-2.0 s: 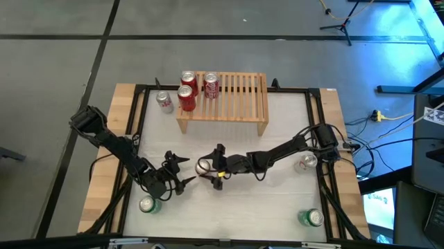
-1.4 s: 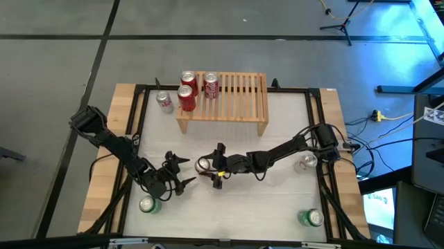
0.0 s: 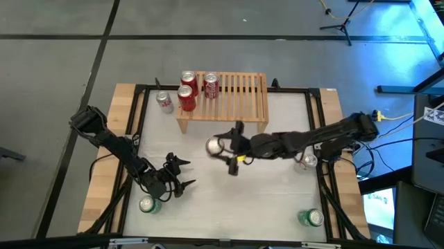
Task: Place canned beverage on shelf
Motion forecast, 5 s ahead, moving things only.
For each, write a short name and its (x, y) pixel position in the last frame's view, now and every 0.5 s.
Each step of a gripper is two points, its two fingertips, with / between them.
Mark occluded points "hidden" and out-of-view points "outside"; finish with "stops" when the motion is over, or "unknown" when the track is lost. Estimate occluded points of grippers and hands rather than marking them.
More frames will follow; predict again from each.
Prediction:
dark red soda can: (214, 147) (218, 116) (214, 102) stops
robot's left gripper: (191, 163)/(196, 180) (191, 162)/(196, 179) (191, 162)/(196, 179) (191, 162)/(196, 179) (191, 162)/(196, 179) (192, 164)/(196, 180) (194, 164)/(199, 180) (199, 165)/(202, 182) (214, 171)/(217, 191) (220, 180)/(223, 200) (221, 179)/(224, 199)
robot's right gripper: (211, 151)/(214, 136) (213, 119)/(220, 105) (209, 101)/(216, 90) (205, 102)/(212, 90) (204, 101)/(213, 87) (220, 102)/(229, 84) (261, 140)/(266, 123) (283, 171)/(290, 156) (301, 194)/(308, 179) (313, 209)/(321, 194) (312, 221)/(320, 205)

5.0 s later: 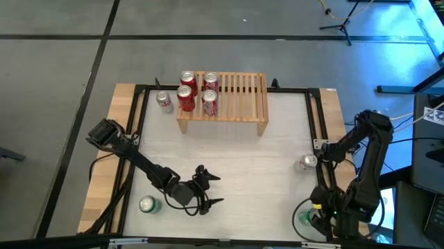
robot's right gripper: (312, 221)/(320, 205) (311, 221)/(318, 205) (312, 215)/(320, 198) (310, 225)/(317, 207) (309, 222)/(316, 204) (309, 222)/(316, 204) (311, 222)/(318, 204) (312, 218)/(319, 200) (310, 219)/(317, 201) (309, 219)/(317, 202) (301, 216)/(306, 202)

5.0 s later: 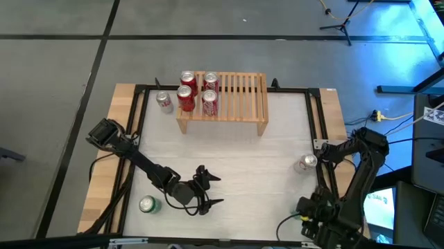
green soda can: (304, 214) (273, 175) (252, 138) (246, 103) (237, 95) (235, 95) stops
robot's left gripper: (221, 180)/(224, 199) (216, 182)/(218, 202) (214, 183)/(214, 203) (212, 176)/(215, 195) (212, 177)/(214, 196) (212, 177)/(214, 196) (212, 177)/(214, 196) (212, 177)/(214, 196) (212, 177)/(214, 196) (213, 180)/(215, 198) (206, 174)/(208, 195)
robot's right gripper: (301, 216)/(306, 202) (274, 187)/(277, 171) (255, 135)/(261, 121) (249, 106)/(257, 95) (239, 98)/(247, 87) (235, 99)/(243, 88) (235, 99)/(242, 88) (234, 100)/(242, 87) (230, 98)/(239, 83) (244, 115)/(251, 97) (248, 163)/(250, 142)

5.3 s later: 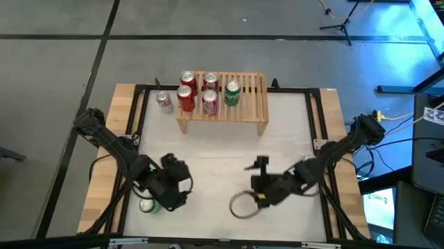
green soda can: (150, 205) hidden (150, 205) (150, 205) (153, 205) (175, 203) (204, 188) hidden hidden (206, 182) (206, 182)
robot's left gripper: (186, 171)/(192, 191) (149, 190)/(161, 205) (141, 194)/(154, 208) (143, 198)/(155, 212) (151, 201)/(158, 212) (170, 195)/(175, 208) (199, 179)/(202, 193) (207, 173)/(209, 187) (207, 173)/(209, 188) (201, 171)/(203, 188) (188, 179)/(190, 196)
robot's right gripper: (244, 190)/(245, 169) (246, 206)/(244, 185) (245, 206)/(244, 185) (245, 206)/(243, 186) (245, 206)/(243, 185) (246, 205)/(244, 185) (247, 205)/(245, 184) (248, 204)/(247, 185) (248, 205)/(246, 185) (248, 205)/(246, 185) (242, 200)/(243, 180)

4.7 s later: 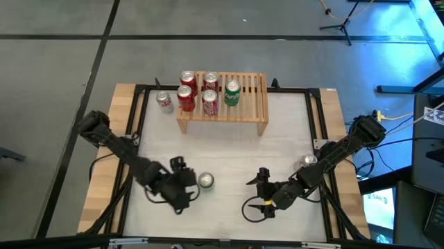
green soda can: (206, 182) (206, 182) (206, 182) (206, 182) (205, 182) (208, 181) (216, 176) (229, 152) (233, 130) (231, 115) (230, 110)
robot's right gripper: (248, 205)/(246, 185) (234, 197)/(235, 177) (217, 190)/(218, 172) (209, 191)/(209, 172) (202, 192)/(202, 173) (201, 189)/(201, 175) (210, 184)/(210, 169) (225, 159)/(229, 143) (225, 133)/(231, 119) (225, 115)/(232, 102) (223, 110)/(230, 98)

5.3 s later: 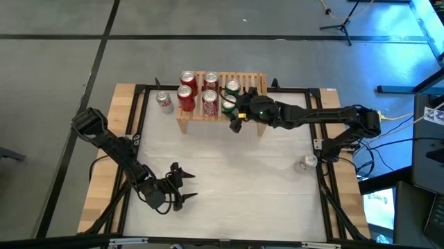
robot's right gripper: (223, 110)/(230, 98) (223, 110)/(232, 95) (225, 106)/(234, 91) (231, 108)/(240, 91) (262, 132)/(271, 114) (281, 145)/(291, 129) (299, 156)/(309, 143) (304, 163)/(315, 151) (304, 167)/(314, 155) (305, 168)/(315, 158) (299, 167)/(306, 158)

